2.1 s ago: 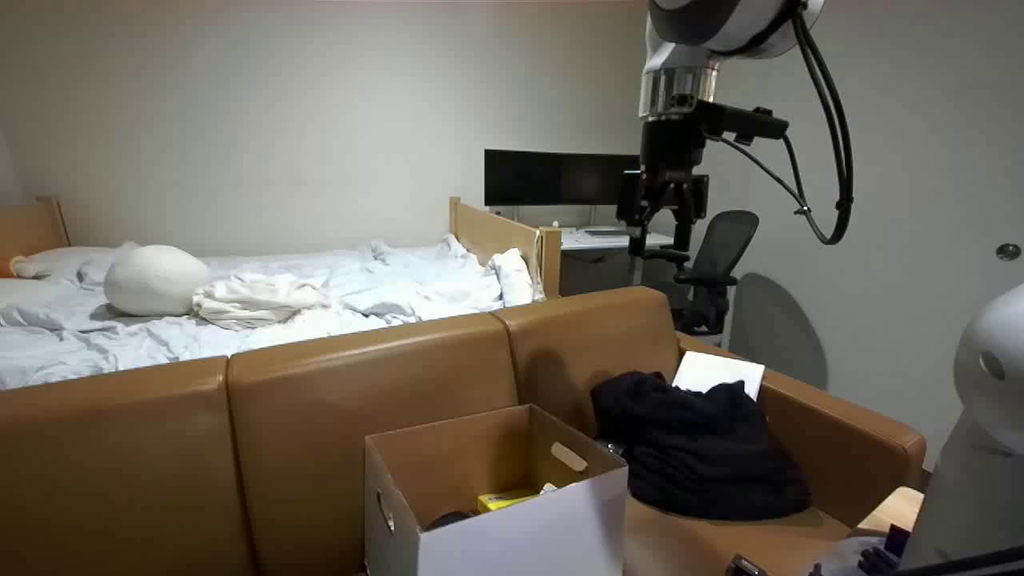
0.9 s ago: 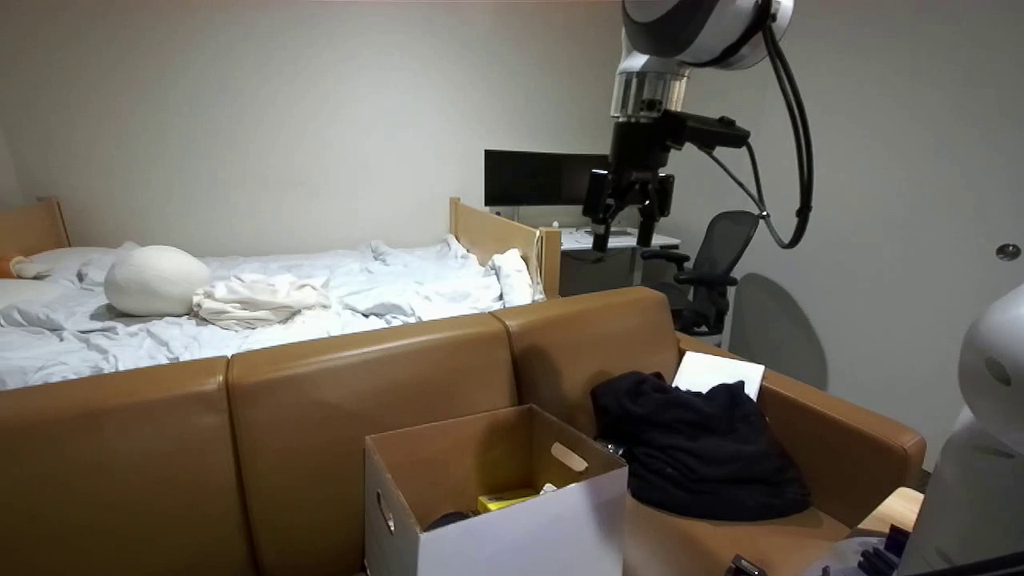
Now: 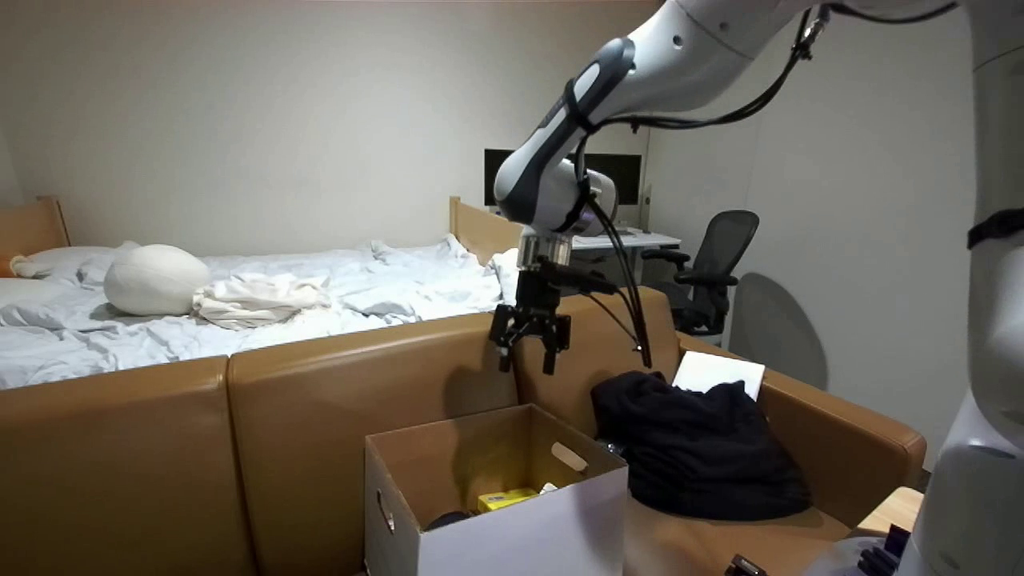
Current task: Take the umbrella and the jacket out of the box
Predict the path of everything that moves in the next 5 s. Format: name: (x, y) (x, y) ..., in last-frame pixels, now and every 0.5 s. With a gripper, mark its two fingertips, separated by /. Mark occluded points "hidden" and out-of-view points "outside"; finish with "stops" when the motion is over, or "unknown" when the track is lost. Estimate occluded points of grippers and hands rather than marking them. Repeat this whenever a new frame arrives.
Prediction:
gripper: (547, 373)/(506, 371) (546, 381)/(505, 379) (536, 381)/(497, 378) (516, 422)/(477, 419) (503, 465)/(465, 466) (483, 479)/(446, 484) (474, 499)/(437, 505) (471, 497)/(433, 504) (475, 512)/(436, 520) (477, 535)/(437, 543) (468, 539)/(431, 547)

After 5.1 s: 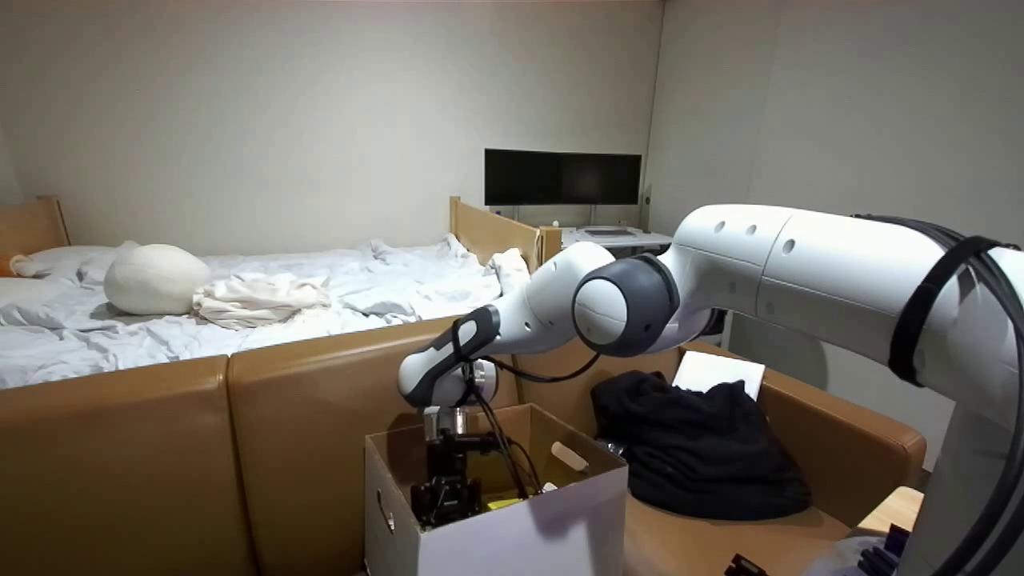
gripper: (465, 540)/(433, 548) (458, 545)/(446, 549) (453, 548)/(452, 549) (452, 550)/(450, 550) (448, 556)/(446, 556) (462, 547)/(461, 548) (458, 507)/(443, 510) (475, 508)/(440, 514) (480, 527)/(438, 534) (472, 540)/(428, 548) (476, 548)/(432, 555)

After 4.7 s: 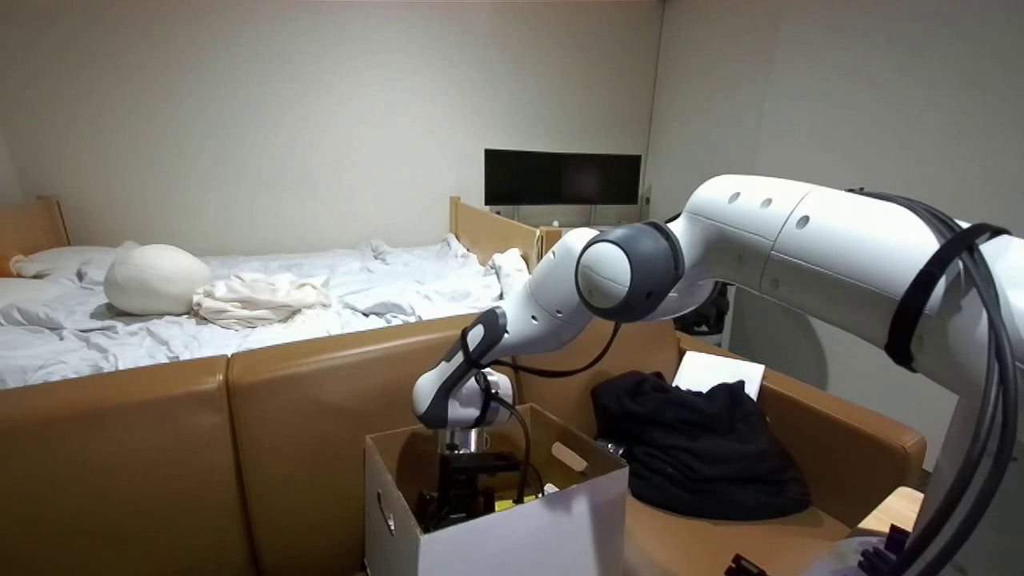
clear folded umbrella with white handle: (499, 536) (499, 536) (499, 536) (499, 536) (499, 536) (499, 536) (500, 529) (504, 508) (512, 484) (551, 439) (589, 394)
gripper: (476, 546)/(432, 554) (474, 552)/(430, 560) (480, 567)/outside (471, 570)/outside (460, 566)/(453, 568) (458, 566)/(457, 567) (478, 547)/(477, 548) (514, 512)/(514, 512) (534, 482)/(534, 482) (562, 443)/(563, 443) (608, 378)/(609, 377)

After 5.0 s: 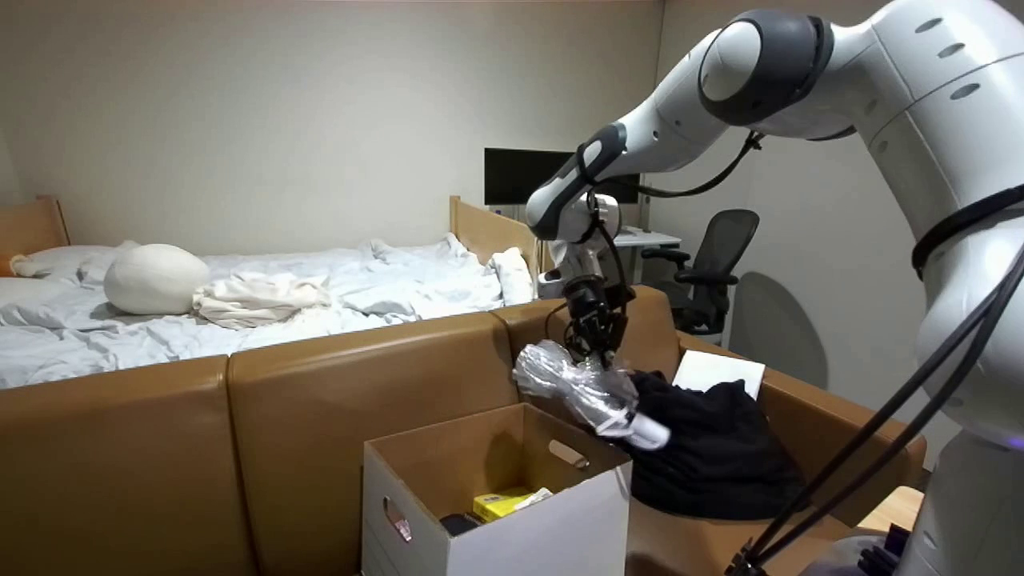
clear folded umbrella with white handle: (589, 394) (682, 352) (718, 323) (668, 314) (648, 312) (676, 321) (695, 330) (695, 358) (689, 392) (683, 427) (682, 434)
gripper: (608, 378)/(609, 377) (698, 333)/(700, 332) (729, 306)/(730, 305) (677, 298)/(677, 297) (649, 295)/(649, 294) (677, 309)/(677, 308) (705, 307)/(704, 306) (701, 292)/(685, 279) (699, 291)/(670, 269) (666, 314)/(630, 293) (649, 307)/(600, 294)

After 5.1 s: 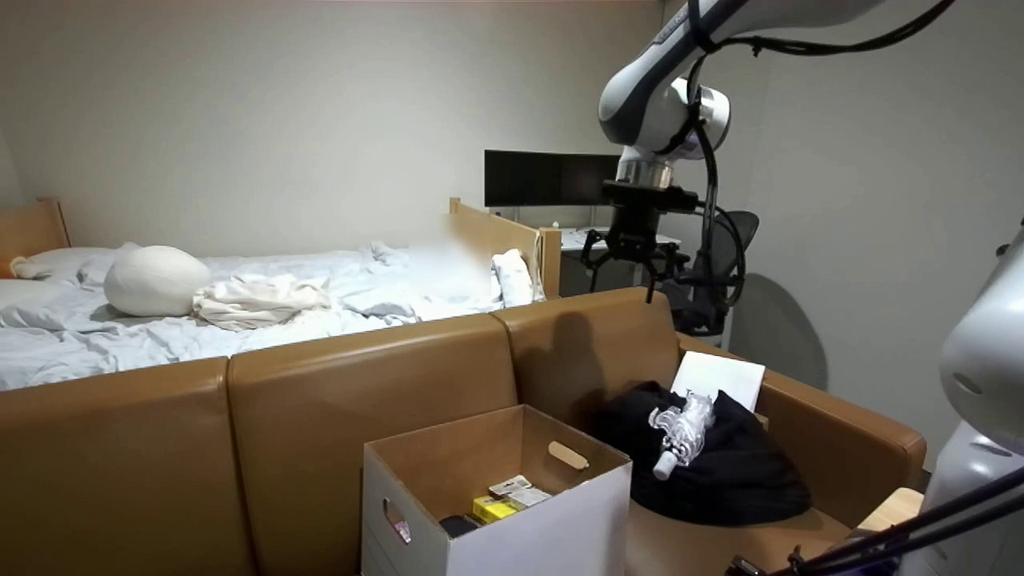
gripper: (646, 302)/(595, 293) (632, 295)/(578, 292) (616, 334)/(568, 338) (549, 364)/(509, 372) (518, 423)/(481, 429) (515, 445)/(477, 446) (512, 447)/(475, 447) (506, 448)/(469, 447) (493, 443)/(457, 441) (495, 435)/(458, 429) (515, 423)/(477, 416)

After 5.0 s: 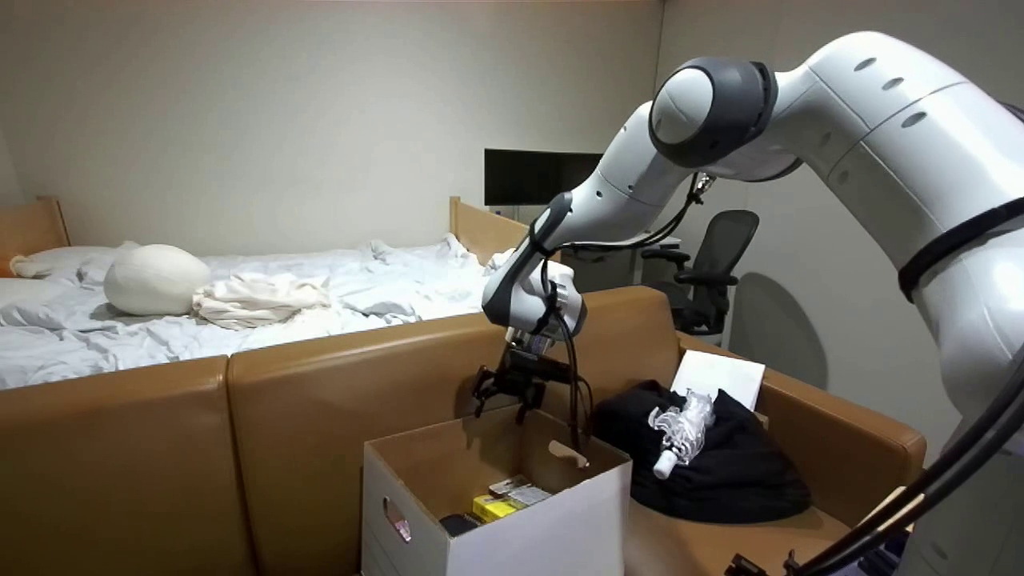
gripper: (515, 423)/(477, 416) (538, 438)/(499, 435) (531, 452)/(491, 454) (531, 458)/(491, 459) (525, 484)/(484, 478) (517, 497)/(482, 479) (518, 488)/(491, 465) (532, 488)/(507, 467) (542, 486)/(518, 467) (550, 491)/(528, 473) (561, 485)/(535, 473)

